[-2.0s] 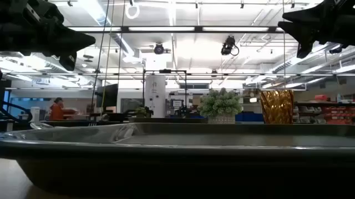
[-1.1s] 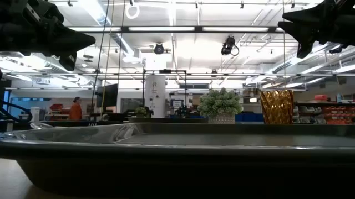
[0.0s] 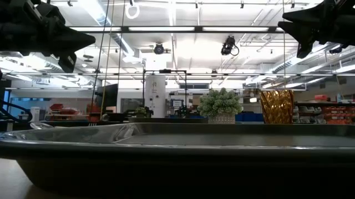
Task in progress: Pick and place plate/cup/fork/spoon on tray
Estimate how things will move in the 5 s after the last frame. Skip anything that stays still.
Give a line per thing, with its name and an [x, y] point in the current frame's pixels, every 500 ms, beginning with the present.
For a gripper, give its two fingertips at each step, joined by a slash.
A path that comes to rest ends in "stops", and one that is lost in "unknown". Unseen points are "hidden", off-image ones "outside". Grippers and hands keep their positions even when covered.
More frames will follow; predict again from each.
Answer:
robot's left gripper: [95, 40]/[95, 40] [97, 25]/[97, 24] [98, 30]/[98, 29] [98, 28]/[98, 28] [97, 28]/[97, 28] [98, 33]/[98, 31] stops
robot's right gripper: [283, 17]/[279, 24] [280, 20]/[279, 26] [271, 48]/[274, 51] [262, 62]/[265, 64] [259, 79]/[264, 81] [261, 87]/[265, 88] [267, 90]/[268, 91] [270, 97]/[270, 98] [270, 100]/[270, 101] [270, 100]/[270, 100] [272, 99]/[272, 99]

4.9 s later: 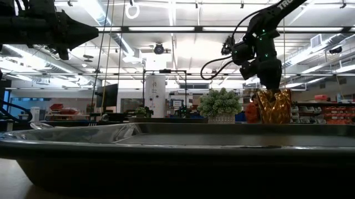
amber textured cup: [275, 109] [272, 100] [258, 86] [265, 81] [300, 85] [328, 96] [339, 104] stops
robot's left gripper: [99, 34]/[99, 31] [98, 36]/[99, 33] [98, 36]/[99, 33] [98, 36]/[99, 33] [98, 36]/[99, 33] [98, 36]/[99, 33] [98, 35]/[98, 32] [98, 35]/[99, 31] [100, 48]/[100, 42] [108, 68]/[111, 63] [109, 91]/[114, 84]
robot's right gripper: [272, 99]/[272, 100] [269, 88]/[269, 88] [257, 76]/[257, 76] [263, 72]/[263, 73] [293, 72]/[292, 73] [325, 84]/[325, 84] [333, 90]/[332, 91] [329, 82]/[327, 85] [311, 65]/[308, 70] [262, 52]/[262, 58] [245, 62]/[247, 67]

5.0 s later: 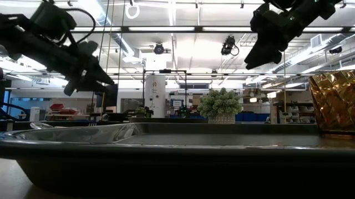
dark round plate: [169, 123] [169, 123] [169, 123] [169, 123] [168, 123] [165, 123] [164, 122] [165, 110] [165, 99] [194, 82] [224, 80]
large metal tray: [202, 155] [202, 155] [202, 155] [202, 155] [202, 155] [202, 155] [202, 155] [194, 160] stops
robot's left gripper: [109, 91]/[114, 84] [112, 102]/[119, 97] [122, 113]/[130, 109] [129, 126]/[137, 122] [130, 125]/[135, 124] [131, 125]/[133, 124] [135, 121]/[136, 120] [144, 103]/[144, 103] [147, 100]/[147, 99] [166, 93]/[166, 93] [182, 86]/[183, 86]
robot's right gripper: [245, 62]/[247, 67] [240, 55]/[241, 60] [236, 49]/[237, 54] [232, 54]/[233, 59] [229, 55]/[229, 60] [229, 55]/[229, 60] [230, 56]/[230, 61] [230, 56]/[230, 61] [229, 47]/[229, 51] [230, 50]/[230, 55] [237, 46]/[238, 50]

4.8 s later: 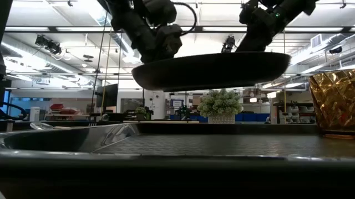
dark round plate: [211, 71] [243, 92] [275, 114] [303, 130] [307, 129] stops
robot's left gripper: [178, 85]/[178, 85] [201, 99]/[202, 98] [242, 112]/[243, 111] [246, 123]/[248, 122] [244, 120]/[254, 116] [220, 99]/[226, 101] [186, 94]/[189, 97] [172, 85]/[174, 86] [140, 88]/[142, 89] [114, 100]/[115, 100] [100, 105]/[104, 104]
robot's right gripper: [235, 54]/[235, 58] [238, 36]/[239, 42] [238, 29]/[238, 36] [240, 27]/[239, 35] [240, 27]/[239, 34] [240, 27]/[239, 34] [240, 27]/[239, 34] [236, 25]/[235, 32] [224, 21]/[223, 27] [231, 21]/[227, 28] [233, 29]/[228, 34]

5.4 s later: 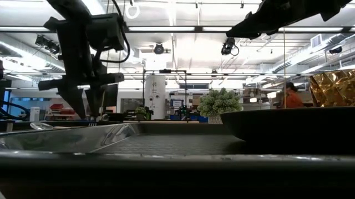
fork with orange handle: [79, 128] [87, 128] [95, 128] [103, 128] [114, 124] [131, 114] [153, 90] [150, 86] [161, 104] [169, 115] [191, 118]
robot's left gripper: [85, 118]/[97, 117] [80, 130]/[92, 130] [85, 132]/[91, 132] [105, 128]/[106, 128] [117, 123]/[118, 122] [138, 113]/[139, 112] [163, 86]/[165, 84] [166, 87]/[168, 85] [180, 103]/[183, 102] [183, 113]/[185, 112] [197, 112]/[199, 111]
robot's right gripper: [233, 30]/[228, 34] [233, 29]/[228, 34] [233, 26]/[228, 31] [234, 24]/[228, 30] [233, 22]/[227, 28] [233, 23]/[227, 28] [242, 27]/[236, 34] [248, 28]/[239, 35] [251, 28]/[241, 35] [260, 19]/[249, 27] [266, 20]/[253, 27]

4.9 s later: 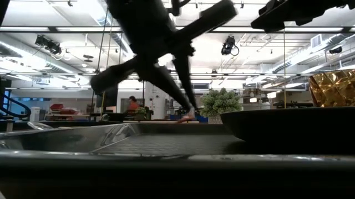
fork with orange handle: [188, 116] [201, 126] [210, 129] [210, 130] [209, 143] stops
robot's left gripper: [192, 110]/[194, 109] [202, 117]/[205, 116] [206, 122]/[208, 121] [207, 124]/[209, 123] [205, 138]/[211, 136] [200, 141]/[216, 136] [198, 140]/[216, 134] [200, 136]/[219, 129] [189, 143]/[207, 137] [205, 147]/[226, 139] [217, 148]/[237, 140]

